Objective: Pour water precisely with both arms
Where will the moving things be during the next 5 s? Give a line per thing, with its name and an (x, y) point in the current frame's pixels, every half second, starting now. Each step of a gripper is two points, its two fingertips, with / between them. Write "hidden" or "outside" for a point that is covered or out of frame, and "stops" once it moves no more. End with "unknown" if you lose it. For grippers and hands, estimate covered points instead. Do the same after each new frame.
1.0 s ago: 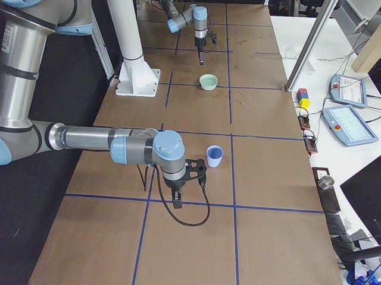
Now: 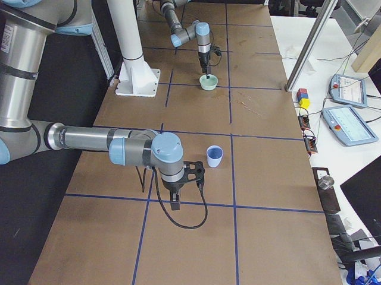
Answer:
pale green bowl: (208, 82) (208, 82) (208, 81) (209, 74) (211, 63) (212, 51) (214, 36) (211, 29) (211, 30) stops
robot's left gripper: (205, 73)/(208, 79) (204, 77)/(206, 80) (205, 79)/(205, 79) (208, 75)/(208, 75) (210, 64)/(210, 64) (212, 49)/(212, 49) (214, 34)/(214, 34) (212, 27)/(212, 27) (211, 28)/(211, 29) stops

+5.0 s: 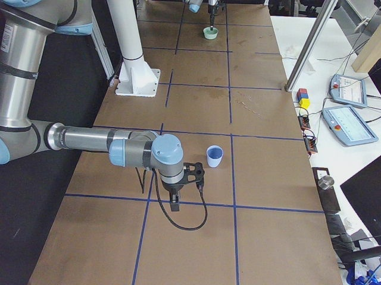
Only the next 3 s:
robot's left gripper: (212, 29)/(212, 31) (214, 25)/(213, 29) (218, 15)/(216, 19) (220, 1)/(217, 5) outside outside outside

